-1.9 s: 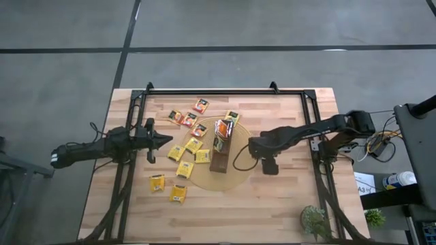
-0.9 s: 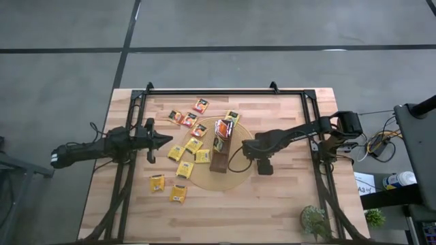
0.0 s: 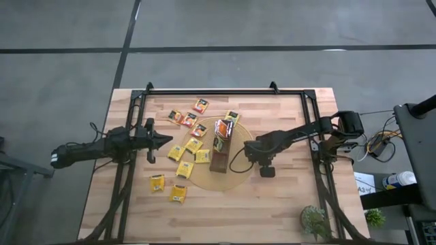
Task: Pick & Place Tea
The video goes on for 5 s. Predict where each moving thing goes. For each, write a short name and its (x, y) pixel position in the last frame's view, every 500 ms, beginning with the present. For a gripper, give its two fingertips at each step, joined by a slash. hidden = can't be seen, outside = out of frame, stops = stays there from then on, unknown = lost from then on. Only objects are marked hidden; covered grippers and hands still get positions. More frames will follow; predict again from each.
yellow-green tea bag: hidden hidden hidden hidden hidden hidden hidden (244, 148) hidden (221, 143) (220, 143)
robot's right gripper: (261, 162)/(261, 162) (261, 160)/(261, 160) (261, 160)/(261, 160) (261, 163)/(261, 158) (261, 165)/(261, 157) (261, 164)/(261, 157) (261, 161)/(261, 161) (251, 157)/(251, 157) (228, 147)/(229, 147) (219, 140)/(219, 140) (220, 141)/(220, 141)

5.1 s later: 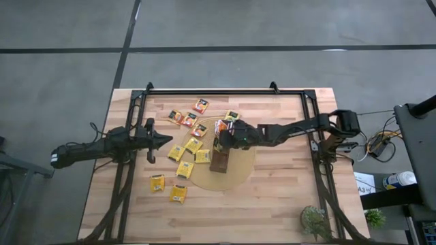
robot's right gripper: (220, 141)/(220, 141) (220, 141)/(220, 141) (220, 141)/(220, 141) (221, 141)/(221, 141) (220, 141)/(223, 141) (209, 137)/(212, 136) (211, 140)/(214, 137) (210, 143)/(213, 137) (219, 137)/(222, 131) (228, 128)/(231, 122) (235, 115)/(238, 109)

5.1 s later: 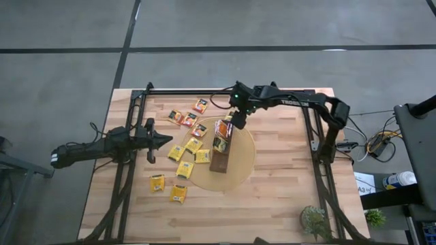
robot's right gripper: (236, 115)/(239, 110) (232, 113)/(237, 109) (235, 114)/(241, 112) (233, 117)/(238, 115) (233, 117)/(239, 116) (236, 118)/(241, 116) (235, 118)/(241, 116) (240, 118)/(240, 118) (241, 114)/(241, 114) stops

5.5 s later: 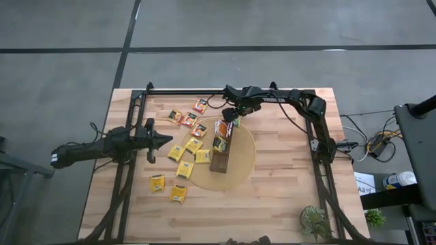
yellow-green tea bag: (235, 120) (235, 119) (236, 119) (236, 120) (237, 119) (239, 119) (241, 116) hidden hidden (218, 128) (219, 133)
robot's right gripper: (234, 116)/(242, 114) (235, 117)/(239, 116) (238, 115)/(238, 115) (238, 114)/(240, 113) (238, 117)/(245, 115) (241, 117)/(242, 116) (242, 114)/(242, 114) (244, 106)/(244, 106) (234, 111)/(234, 111) (219, 121)/(219, 121) (217, 125)/(217, 125)

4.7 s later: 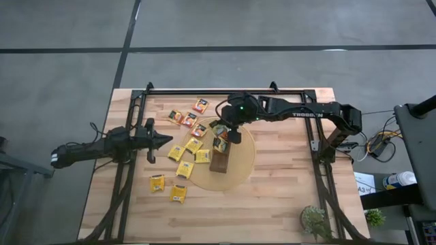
yellow-green tea bag: (218, 128) (219, 136) (220, 145) stops
robot's right gripper: (218, 123)/(218, 123) (217, 129)/(217, 129) (218, 138)/(218, 138) (221, 137)/(221, 137) (220, 138)/(220, 138) (219, 139)/(219, 139) (219, 141)/(219, 140) (220, 142)/(217, 137) (217, 140)/(215, 134) (219, 138)/(218, 134) (234, 134)/(234, 134)

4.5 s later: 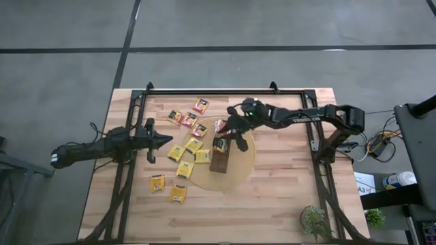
robot's right gripper: (219, 138)/(218, 134) (234, 134)/(234, 134) (253, 135)/(253, 135) (264, 129)/(264, 129) (270, 131)/(270, 131) (272, 134)/(272, 134) (275, 138)/(275, 138) (274, 145)/(274, 145) stops

